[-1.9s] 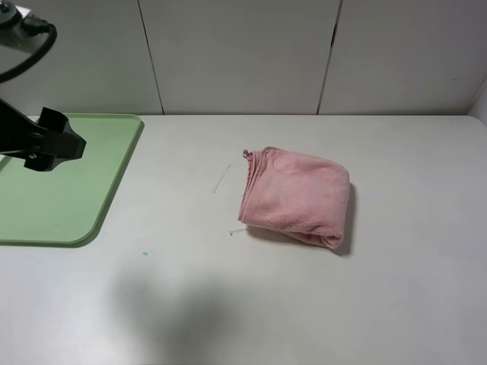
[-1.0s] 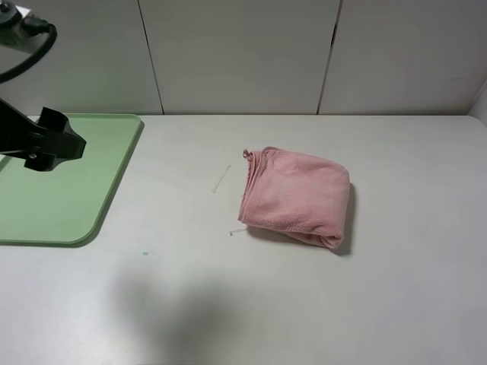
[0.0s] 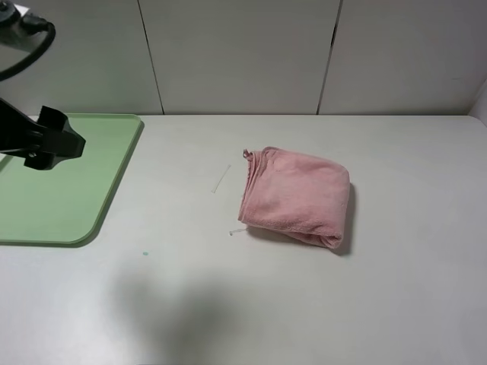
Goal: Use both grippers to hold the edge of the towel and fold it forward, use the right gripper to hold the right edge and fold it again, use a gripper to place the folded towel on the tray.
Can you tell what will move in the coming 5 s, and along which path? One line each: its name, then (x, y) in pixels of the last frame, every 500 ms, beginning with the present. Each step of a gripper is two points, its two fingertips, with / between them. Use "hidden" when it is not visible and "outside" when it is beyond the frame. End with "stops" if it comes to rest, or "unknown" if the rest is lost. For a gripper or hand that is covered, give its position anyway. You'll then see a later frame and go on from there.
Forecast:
black robot gripper: (15, 132)/(82, 144) (36, 122)/(103, 134) (118, 145)/(178, 157) (189, 144)/(242, 160) (234, 148)/(284, 165) (244, 162)/(292, 181) (255, 176)/(301, 196) (257, 179)/(301, 198) (259, 180)/(302, 198) (260, 182)/(302, 199) (265, 183)/(301, 198)

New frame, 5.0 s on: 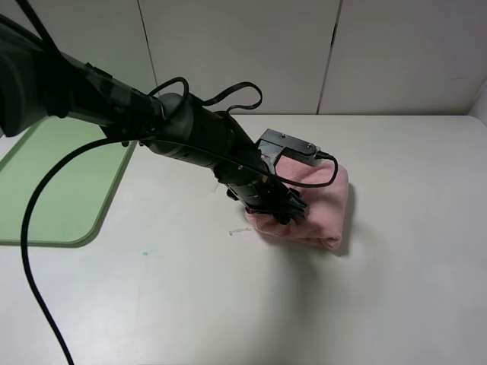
folded pink towel: (298, 200) (297, 199) (294, 197) (265, 176) (193, 154) (131, 149) (88, 142) (57, 144) (48, 151) (46, 157) (41, 169)
black robot gripper: (265, 183)/(301, 198) (273, 185)/(291, 193) (277, 185)/(285, 188) (249, 153)/(257, 156) (172, 126)/(180, 129) (108, 118)/(116, 121) (62, 113)/(69, 116) (28, 115)/(36, 118) (15, 129)/(23, 132) (3, 131)/(49, 143) (0, 133)/(54, 149)

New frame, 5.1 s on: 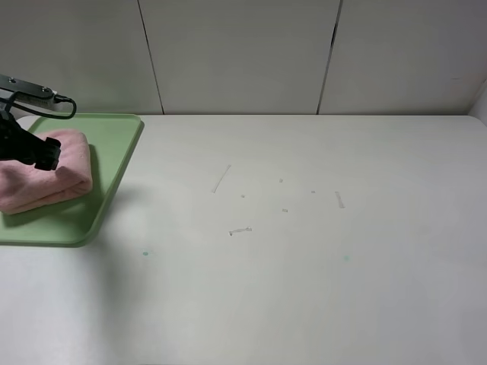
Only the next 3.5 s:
black robot gripper: (0, 134)/(55, 150) (0, 130)/(53, 146) (0, 93)/(34, 108) (0, 114)/(23, 129) outside outside outside outside

